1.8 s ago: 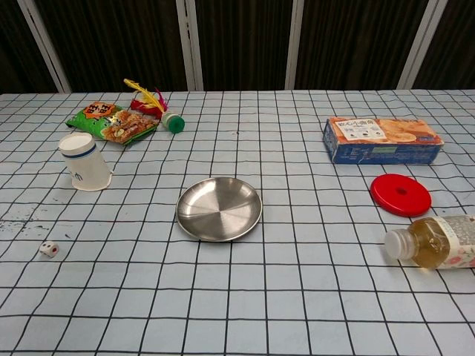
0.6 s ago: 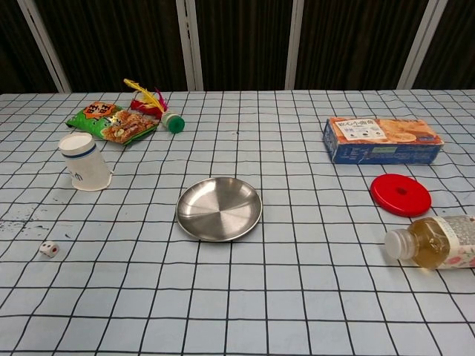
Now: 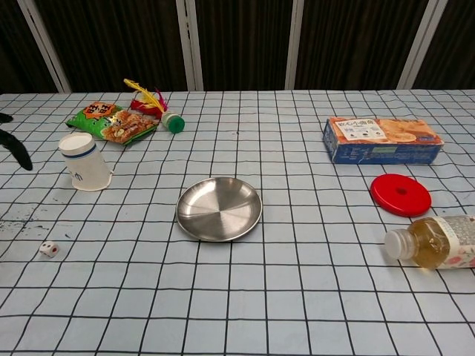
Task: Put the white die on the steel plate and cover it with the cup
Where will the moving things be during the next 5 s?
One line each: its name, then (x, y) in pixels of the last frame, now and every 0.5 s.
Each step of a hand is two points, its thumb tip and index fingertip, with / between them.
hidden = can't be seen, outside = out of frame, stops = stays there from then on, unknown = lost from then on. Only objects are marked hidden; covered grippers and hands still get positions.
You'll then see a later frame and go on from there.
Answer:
five-fingered robot hand: (0, 204)/(30, 168) (49, 230)/(77, 194) (45, 250)/(81, 210) (25, 257)/(61, 220) (28, 260)/(57, 230) (31, 261)/(56, 235) (38, 255)/(58, 236) (41, 252)/(60, 235) (43, 256)/(63, 239) (42, 257)/(58, 242) (41, 258)/(54, 245)

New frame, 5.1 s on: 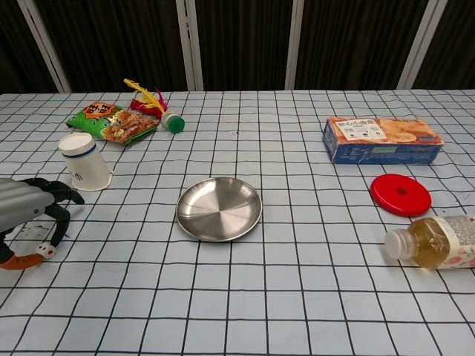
white die: (46, 251) (62, 224) (106, 202) (189, 203) (227, 203) (221, 202) (216, 206) stops
five-fingered robot hand: (41, 258)/(53, 245) (57, 231)/(69, 218) (102, 210)/(113, 197) (185, 210)/(196, 198) (224, 209)/(233, 197) (218, 208)/(227, 197) (210, 216)/(228, 192) (195, 205)/(241, 137) (122, 152)/(167, 71) (56, 155)/(93, 82) (72, 162)/(105, 96)

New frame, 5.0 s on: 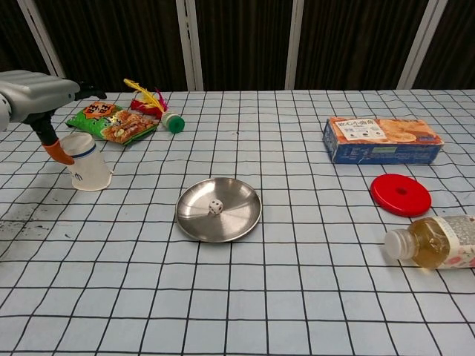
white paper cup: (85, 162) (85, 162) (86, 162) (88, 160) (90, 160) (87, 161) (88, 160) (93, 151) (136, 111) (185, 132) (207, 169)
five-fingered robot hand: (72, 162)/(105, 96) (62, 163)/(94, 105) (67, 154)/(93, 119) (70, 151)/(92, 126) (72, 155)/(96, 129) (70, 157)/(93, 134) (71, 156)/(93, 133) (75, 147)/(96, 124) (114, 105)/(133, 75) (165, 122)/(189, 95) (193, 158)/(216, 134)

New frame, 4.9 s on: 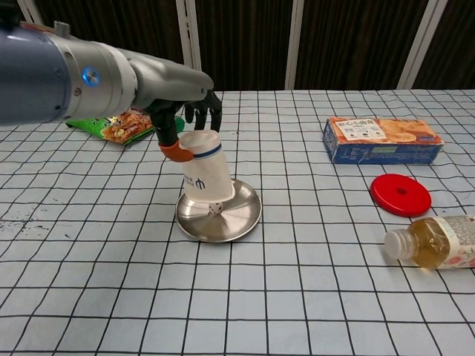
white paper cup: (206, 167) (212, 177) (219, 186) (219, 188) (217, 184) (232, 188) (225, 197) (214, 194) (225, 184) (233, 189) (208, 190)
five-fingered robot hand: (191, 156)/(215, 132) (200, 167)/(222, 144) (208, 177)/(231, 154) (206, 179)/(232, 157) (204, 176)/(233, 156) (223, 183)/(252, 163) (220, 198)/(248, 176) (203, 191)/(229, 169) (215, 182)/(240, 161) (232, 195)/(256, 171) (209, 191)/(229, 167)

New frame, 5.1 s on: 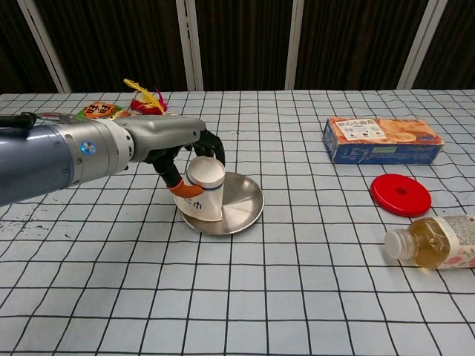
white paper cup: (201, 190) (222, 189) (224, 192) (217, 190) (224, 186) (226, 193) (215, 197) (224, 188) (175, 144) (110, 135) (92, 162)
round steel plate: (221, 203) (222, 203) (222, 203) (221, 202) (223, 200) (229, 209) (224, 215) (217, 209) stops
five-fingered robot hand: (202, 190)/(221, 165) (220, 188)/(240, 163) (220, 192)/(240, 166) (213, 189)/(231, 164) (223, 188)/(239, 162) (227, 194)/(243, 168) (214, 198)/(232, 172) (221, 192)/(241, 167) (170, 146)/(190, 121) (106, 135)/(121, 113) (84, 162)/(99, 130)

